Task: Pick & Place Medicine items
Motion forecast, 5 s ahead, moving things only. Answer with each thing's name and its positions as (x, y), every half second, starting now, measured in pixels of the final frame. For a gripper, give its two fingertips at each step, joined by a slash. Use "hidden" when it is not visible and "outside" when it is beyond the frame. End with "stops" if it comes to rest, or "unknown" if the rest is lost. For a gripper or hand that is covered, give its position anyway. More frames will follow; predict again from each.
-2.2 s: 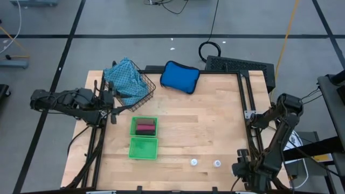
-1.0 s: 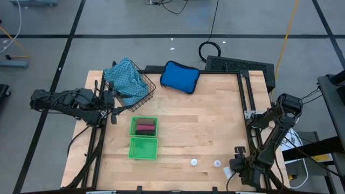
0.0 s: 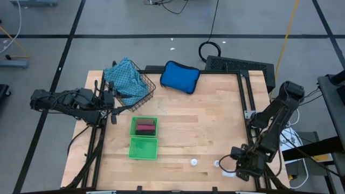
small white medicine bottle: (229, 173) (230, 174) hidden hidden hidden (231, 173) (230, 170) (229, 162) (220, 143) (204, 125) (195, 115)
robot's left gripper: (134, 97)/(134, 104) (134, 97)/(134, 104) (134, 97)/(134, 104) (134, 97)/(134, 104) (134, 97)/(134, 104) (134, 97)/(134, 104) (134, 97)/(134, 104) (134, 97)/(134, 104) (134, 97)/(134, 104) (134, 96)/(134, 103) (162, 105)/(163, 112)
robot's right gripper: (236, 172)/(237, 166) (232, 174)/(232, 168) (226, 189)/(224, 183) outside/(216, 188) (234, 183)/(227, 173) (233, 177)/(227, 169) (232, 172)/(228, 166) (235, 166)/(232, 161) (220, 142)/(221, 136) (200, 129)/(201, 124) (194, 114)/(195, 109)

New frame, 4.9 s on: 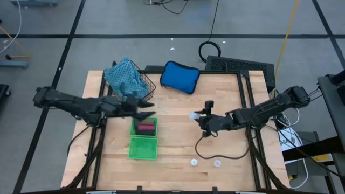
small white medicine bottle: (195, 116) (194, 110) (193, 113) (191, 110) (189, 108) (181, 105) (179, 109) (180, 110) (180, 111) (187, 113) (195, 122)
robot's left gripper: (154, 105)/(155, 111) (180, 107)/(183, 113) (191, 105)/(194, 117) (192, 109)/(193, 116) (190, 105)/(192, 110) (181, 102)/(181, 107) (179, 109)/(179, 114) (180, 109)/(179, 114) (180, 109)/(179, 114) (184, 112)/(181, 121) (183, 107)/(185, 117)
robot's right gripper: (194, 117)/(195, 112) (193, 110)/(194, 105) (192, 113)/(193, 108) (191, 115)/(192, 110) (198, 113)/(199, 107) (200, 110)/(202, 105) (194, 115)/(194, 108) (185, 117)/(185, 106) (183, 113)/(183, 107) (189, 114)/(189, 109) (193, 124)/(193, 119)

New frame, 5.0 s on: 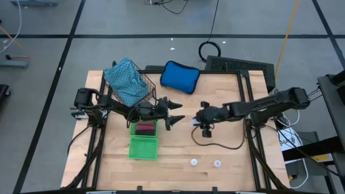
small white medicine bottle: (195, 122) (192, 128) hidden (193, 127) (193, 127) (193, 126) (193, 126) (188, 127) (159, 136) (141, 143) (137, 146)
robot's left gripper: (183, 107)/(185, 117) (185, 110)/(187, 120) (185, 110)/(187, 120) (186, 113)/(188, 124) (192, 120)/(193, 131) (193, 120)/(194, 131) (194, 123)/(195, 130) (193, 123)/(194, 127) (162, 132)/(163, 136) (144, 142)/(146, 145) (139, 143)/(141, 147)
robot's right gripper: (193, 124)/(193, 119) (192, 130)/(191, 125) (192, 131)/(191, 123) (197, 127)/(197, 116) (202, 123)/(201, 112) stops

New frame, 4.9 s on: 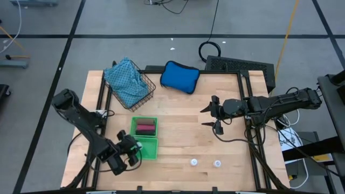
small white medicine bottle: (217, 163) (217, 163) (217, 163) (217, 163) (217, 163) (217, 163) (214, 158) (209, 150) (204, 142) (197, 137) (191, 134)
robot's left gripper: (139, 143)/(141, 146) (140, 141)/(142, 146) (137, 140)/(140, 145) (138, 129)/(141, 135) (137, 115)/(141, 120) (145, 112)/(148, 118) (146, 109)/(150, 114) (147, 109)/(151, 114) (168, 122)/(170, 130) (184, 131)/(185, 139) (189, 130)/(190, 137)
robot's right gripper: (201, 123)/(200, 112) (201, 123)/(200, 112) (201, 123)/(200, 112) (208, 134)/(205, 123) (219, 162)/(214, 150) (219, 168)/(215, 157) (218, 169)/(215, 160) (216, 165)/(215, 160) (206, 149)/(205, 144) (195, 136)/(194, 131) (190, 136)/(189, 131)

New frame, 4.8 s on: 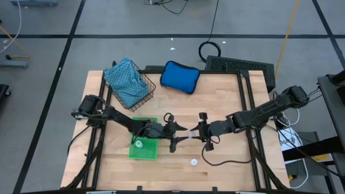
small white medicine bottle: (192, 134) (190, 133) (190, 133) (189, 131) (184, 133) (184, 133) (184, 133) (183, 132) (182, 132) (180, 132) (178, 132)
robot's left gripper: (188, 131)/(188, 138) (189, 129)/(190, 135) (190, 131)/(190, 135) (188, 129)/(188, 133) (184, 132)/(184, 136) (184, 132)/(184, 136) (184, 132)/(184, 136) (182, 131)/(181, 139) (183, 124)/(184, 134) (185, 126)/(186, 135) (185, 129)/(185, 135)
robot's right gripper: (191, 136)/(191, 131) (190, 137)/(189, 132) (189, 138)/(188, 131) (196, 130)/(195, 121) (191, 133)/(191, 125) (185, 139)/(184, 128) (180, 137)/(180, 130) stops

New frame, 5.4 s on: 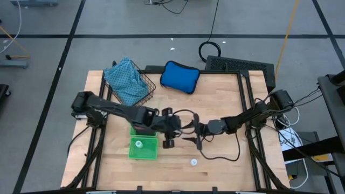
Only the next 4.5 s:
small white medicine bottle: (177, 132) hidden hidden hidden hidden hidden hidden (152, 144) stops
robot's left gripper: (179, 128)/(180, 133) (154, 147)/(155, 152) (148, 145)/(151, 149) (152, 141)/(154, 145) (152, 138)/(156, 145) (155, 129)/(160, 139) (164, 124)/(168, 134) (168, 121)/(172, 131) (169, 120)/(174, 130) (172, 125)/(175, 135)
robot's right gripper: (182, 137)/(181, 128) (185, 137)/(184, 125) (184, 137)/(184, 125) (184, 137)/(184, 125) (184, 137)/(184, 125) (196, 145)/(193, 133) (201, 159)/(199, 148) (197, 167)/(194, 156) (193, 167)/(191, 158) (189, 161)/(188, 157)

